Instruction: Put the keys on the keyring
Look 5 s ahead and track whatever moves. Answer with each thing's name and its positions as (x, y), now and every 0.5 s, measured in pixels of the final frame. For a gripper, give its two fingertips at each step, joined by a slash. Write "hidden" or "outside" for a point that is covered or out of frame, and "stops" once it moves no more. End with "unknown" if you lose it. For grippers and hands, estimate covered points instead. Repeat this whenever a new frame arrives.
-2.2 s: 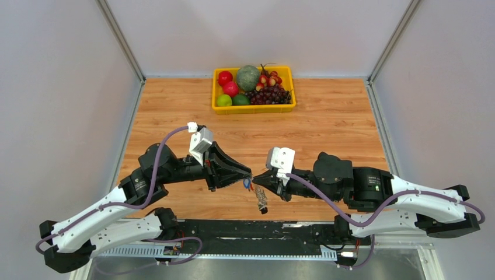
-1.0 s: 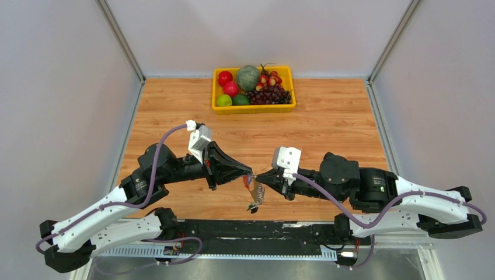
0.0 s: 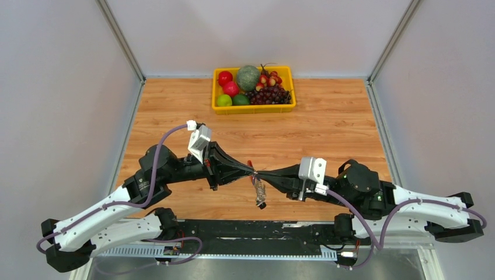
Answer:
red-handled metal keyring with tagged keys: (258, 186) (258, 187) (262, 186) (251, 185) (246, 188) (246, 186) (243, 186) (245, 188) (246, 190) (248, 192) (249, 195)
robot's left gripper: (253, 170)/(253, 170) (250, 169)/(250, 172) (236, 164)/(236, 173) (243, 166)/(241, 176) (243, 166)/(241, 176) (242, 167)/(241, 176) (242, 168)/(241, 175) (244, 170)/(244, 171) (245, 170)/(245, 170) (251, 175)/(251, 175) (251, 181)/(251, 181)
robot's right gripper: (256, 174)/(256, 174) (254, 173)/(254, 173) (260, 173)/(260, 173) (254, 171)/(254, 171) (245, 172)/(245, 172) (247, 170)/(247, 170) (245, 171)/(245, 171) (245, 171)/(245, 171) (245, 173)/(245, 171) (262, 173)/(267, 154) (252, 190)/(258, 170)

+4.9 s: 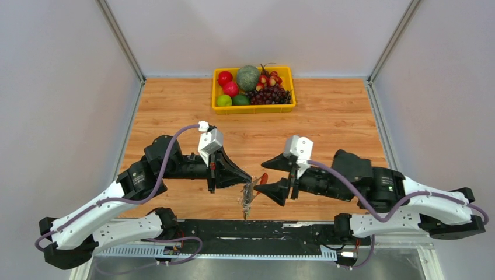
red-handled metal keyring with tagged keys: (250, 194) (244, 202) (241, 208) (241, 209) (244, 208) (253, 201) (249, 194) (247, 181) (249, 176) (249, 168) (236, 163)
robot's left gripper: (251, 179)/(251, 179) (244, 189)/(244, 189) (242, 196)/(242, 196) (240, 197)/(240, 197) (239, 198)/(239, 198) (232, 185)/(231, 198) (240, 176)/(239, 190) (245, 171)/(245, 185) (248, 169)/(247, 183) (230, 155)/(235, 168) (218, 150)/(227, 160)
robot's right gripper: (255, 186)/(261, 165) (251, 194)/(258, 174) (243, 197)/(246, 181) (241, 200)/(242, 191) (241, 197)/(241, 197) (250, 189)/(250, 189) (251, 180)/(251, 180) (249, 171)/(249, 171) (246, 166)/(246, 166) (248, 150)/(248, 150) (236, 149)/(236, 149)

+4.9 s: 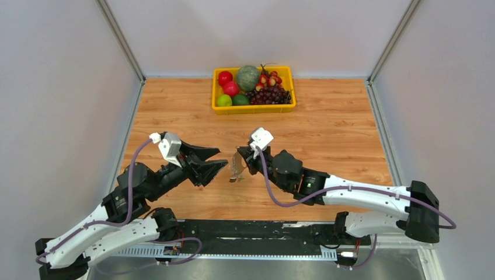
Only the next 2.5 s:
red-handled metal keyring with tagged keys: (237, 165) (225, 155) (236, 167) (244, 166) (250, 166) (251, 166)
robot's right gripper: (238, 149)/(238, 149) (227, 142)/(227, 142) (242, 167)/(242, 167) (263, 171)/(263, 171) (269, 168)/(283, 166) (271, 146)/(294, 142)

